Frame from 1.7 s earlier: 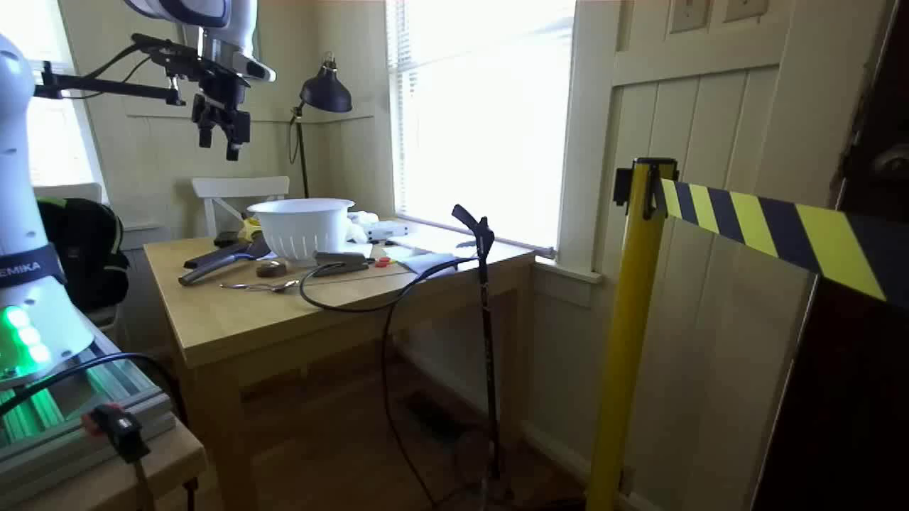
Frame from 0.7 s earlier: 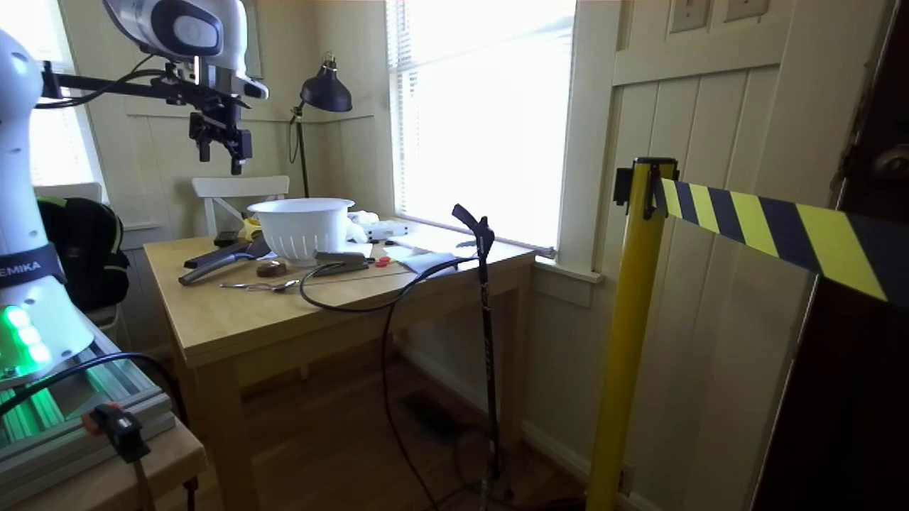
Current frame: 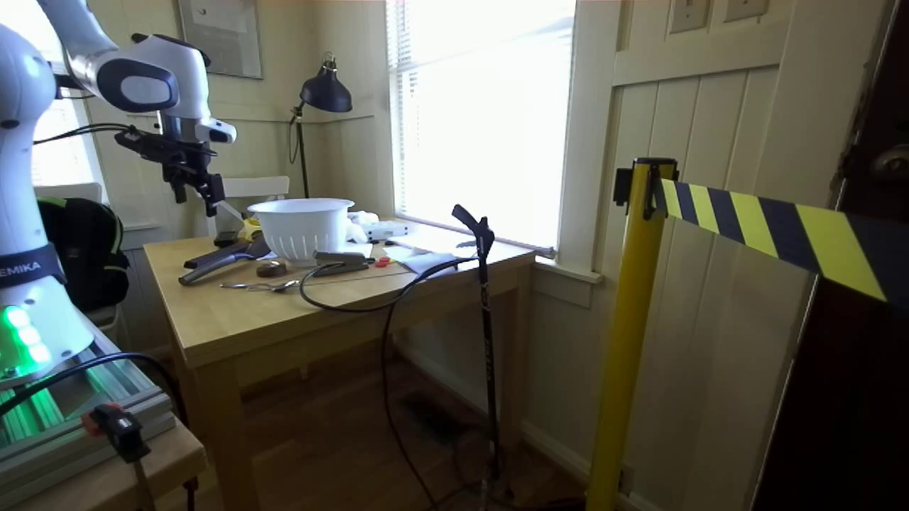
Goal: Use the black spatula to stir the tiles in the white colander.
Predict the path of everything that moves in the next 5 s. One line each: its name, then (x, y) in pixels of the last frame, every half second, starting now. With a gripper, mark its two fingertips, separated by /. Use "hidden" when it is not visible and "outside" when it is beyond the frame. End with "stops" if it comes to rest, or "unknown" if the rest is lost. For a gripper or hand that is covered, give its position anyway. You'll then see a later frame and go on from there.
black spatula with grey handle: (226, 261) (226, 261) (226, 261) (226, 261) (226, 261) (226, 261) (226, 261) (226, 261) (226, 261) (221, 248) (215, 234)
gripper: (211, 215)/(183, 202) (215, 233)/(186, 225) (209, 248)/(179, 241) (211, 248)/(181, 242) (217, 245)/(186, 240) (214, 254)/(185, 250) (216, 261)/(188, 258) (218, 267)/(193, 265) (219, 270)/(199, 269) (216, 270)/(208, 270) (211, 250)/(203, 249)

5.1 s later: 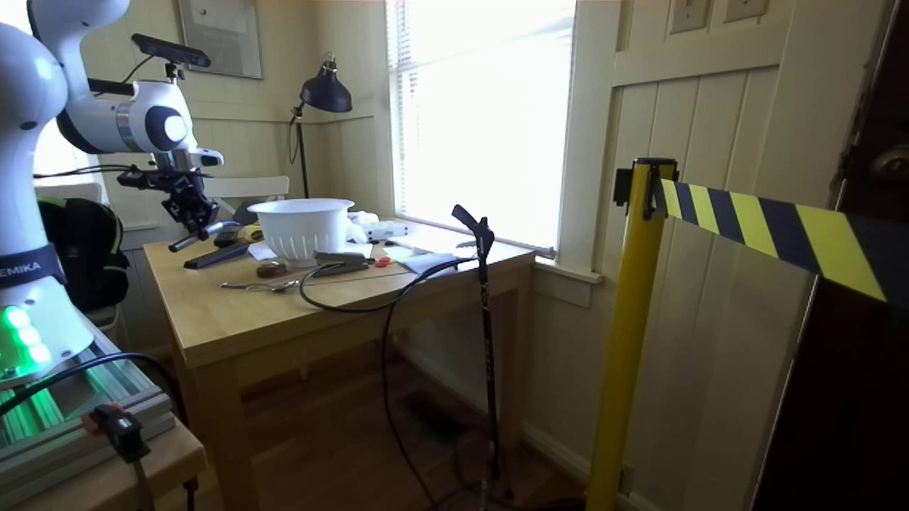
black spatula with grey handle: (213, 230) (223, 209) (235, 184) (252, 154) (259, 160) (264, 175) (284, 192) (302, 202) (310, 206) stops
gripper: (205, 239)/(197, 238) (191, 209)/(183, 207) (221, 193)/(213, 193) (244, 144)/(235, 147) (245, 146)/(234, 147) (260, 160)/(250, 162) (285, 176)/(274, 178) (314, 186)/(304, 188) (317, 189)/(308, 189) (320, 187)/(310, 188) (325, 181)/(316, 181)

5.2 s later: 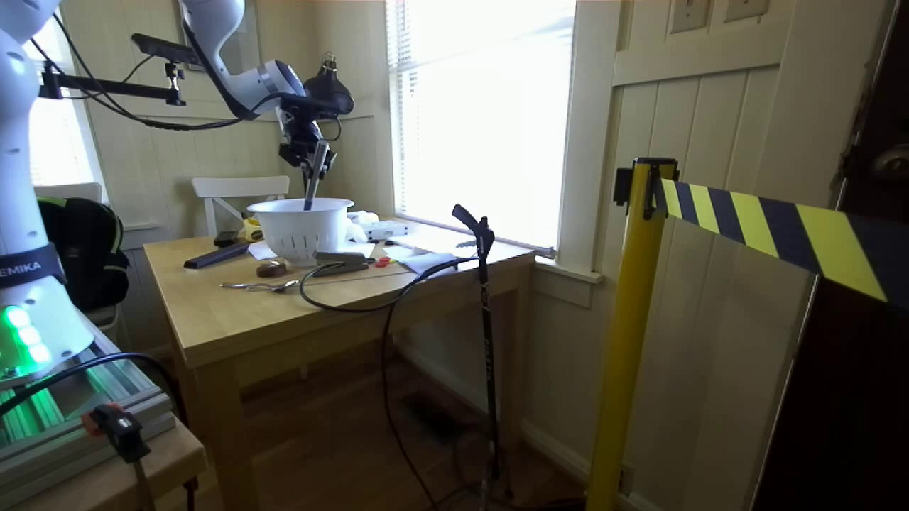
black spatula with grey handle: (310, 196) (303, 197) (304, 202) (311, 203) (297, 193) (285, 193) (283, 203) (293, 205) (294, 199) (275, 194) (263, 197)
white colander: (301, 229) (296, 229) (290, 230) (290, 230) (290, 230) (280, 231) (270, 231) (268, 231) (268, 231) (265, 231) (258, 232)
gripper: (323, 176)/(313, 175) (318, 179)/(309, 177) (318, 186)/(309, 184) (325, 182)/(316, 181) (313, 166)/(303, 164) (305, 168)/(295, 165) (299, 188)/(290, 184) (310, 190)/(301, 187) (313, 182)/(303, 179) (297, 167)/(287, 163) (283, 179)/(273, 173)

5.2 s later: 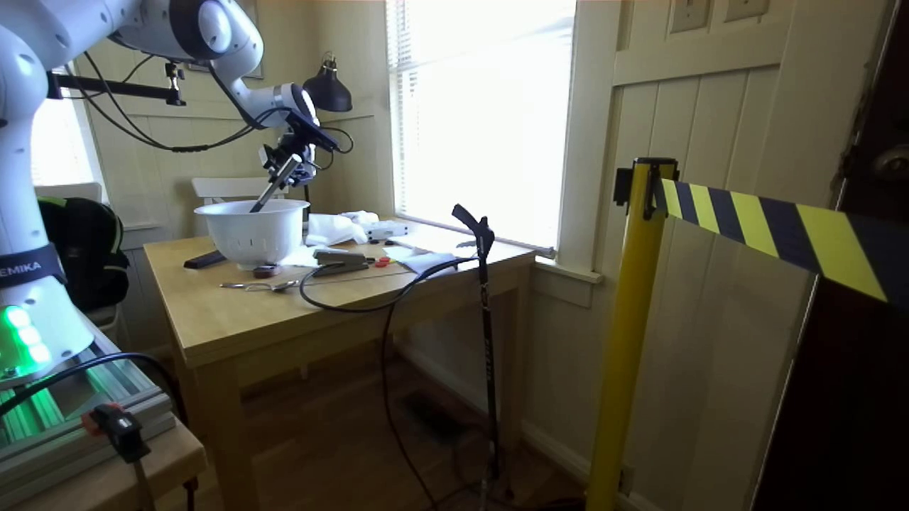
black spatula with grey handle: (261, 200) (276, 211) (292, 210) (305, 204) (300, 199) (278, 199) (275, 210) (283, 215) (284, 206) (274, 201) (267, 197)
white colander: (254, 233) (254, 233) (265, 231) (278, 230) (286, 230) (280, 231) stops
gripper: (283, 186)/(274, 180) (293, 200)/(284, 195) (306, 195)/(297, 192) (319, 187)/(310, 185) (312, 180)/(302, 178) (289, 181)/(278, 177) (289, 202)/(279, 198) (295, 203)/(285, 200) (295, 191)/(285, 188) (271, 181)/(261, 177) (270, 183)/(260, 181)

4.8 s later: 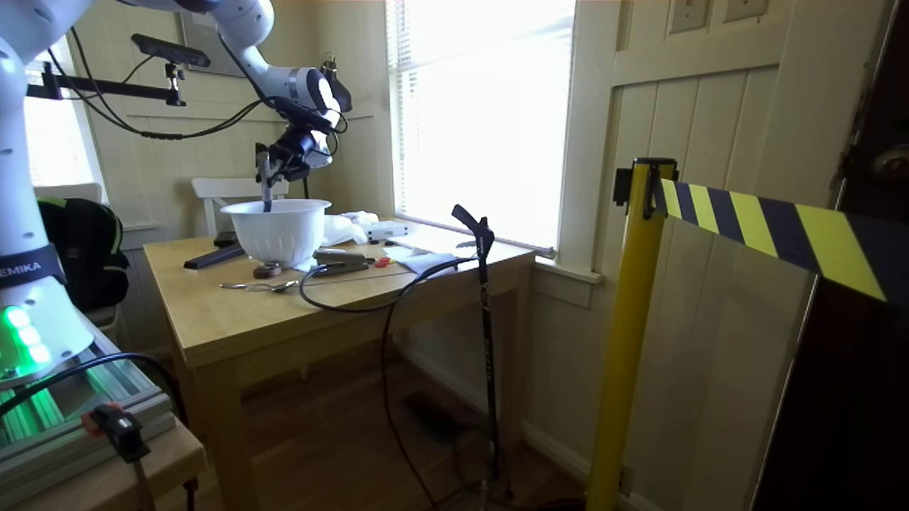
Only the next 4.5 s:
black spatula with grey handle: (268, 203) (264, 188) (266, 172) (303, 180) (320, 188) (330, 213) (364, 234) (375, 246) (375, 257) (375, 261)
gripper: (270, 185)/(261, 181) (257, 177)/(247, 175) (239, 160)/(231, 160) (289, 177)/(281, 179) (303, 190)/(296, 193) (307, 215)/(300, 218) (347, 244)/(341, 245) (352, 271)/(346, 270) (356, 260)/(342, 258) (322, 205)/(305, 205)

